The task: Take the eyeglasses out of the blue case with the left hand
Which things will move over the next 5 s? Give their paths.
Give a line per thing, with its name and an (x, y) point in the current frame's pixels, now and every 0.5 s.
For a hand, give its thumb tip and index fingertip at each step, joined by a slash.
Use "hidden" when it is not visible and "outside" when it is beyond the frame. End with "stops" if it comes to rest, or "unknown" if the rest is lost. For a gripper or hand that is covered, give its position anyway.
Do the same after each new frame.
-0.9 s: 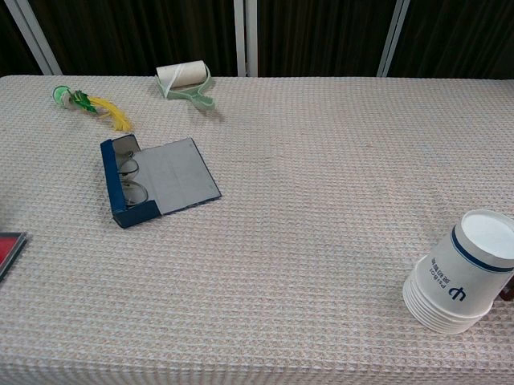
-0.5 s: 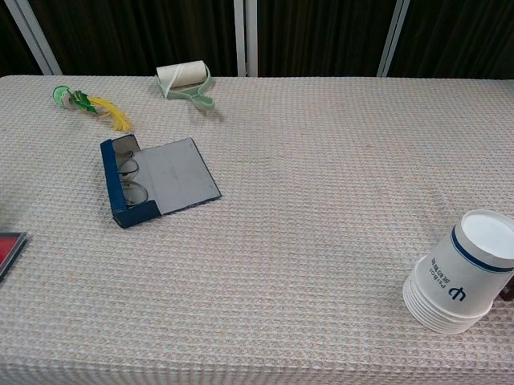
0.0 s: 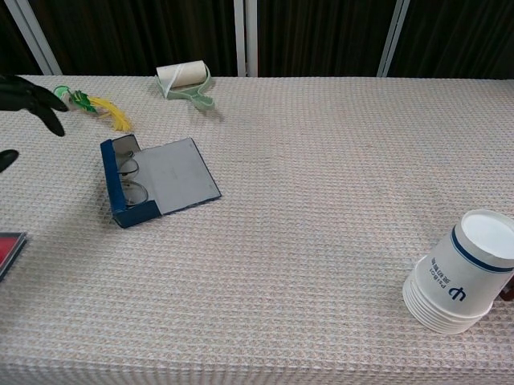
blue glasses case: (157, 180) (157, 180) (156, 180) (142, 182) (108, 179) (108, 179) (108, 181) (108, 197) (108, 196) (108, 193) (110, 179)
wire-rimmed eyeglasses: (129, 180) (129, 180) (129, 180) (119, 177) (102, 160) (102, 160) (103, 161) (124, 174) (124, 174) (123, 170) (121, 155)
left robot hand: (16, 153)/(62, 134) (109, 172)/(144, 174) (122, 191)/(150, 193) (76, 198)/(96, 203) (39, 156)/(59, 165) (71, 106)/(89, 113) (108, 127)/(119, 136) (134, 142)/(148, 148) (123, 163)/(139, 148) (122, 158)/(136, 149) (120, 142)/(132, 136)

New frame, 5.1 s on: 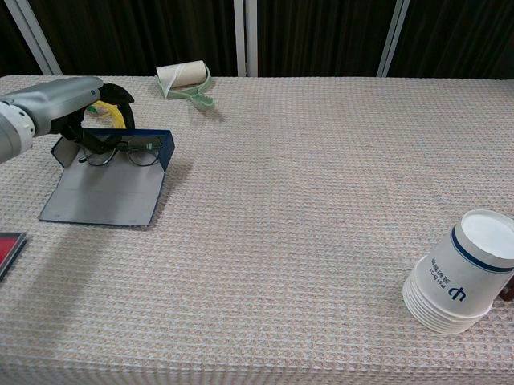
blue glasses case: (110, 176) (115, 160) (122, 161) (125, 164) stops
wire-rimmed eyeglasses: (121, 152) (116, 153) (111, 178) (112, 177) (112, 178) (111, 179) (109, 176) (145, 197) (207, 234) (237, 245) (237, 245)
left robot hand: (119, 138)/(132, 132) (119, 125)/(132, 117) (129, 130)/(141, 122) (121, 136)/(136, 109) (117, 167)/(126, 157) (115, 175)/(121, 170) (109, 172)/(113, 169) (140, 190)/(145, 186) (182, 212)/(193, 196) (145, 161)/(170, 101) outside

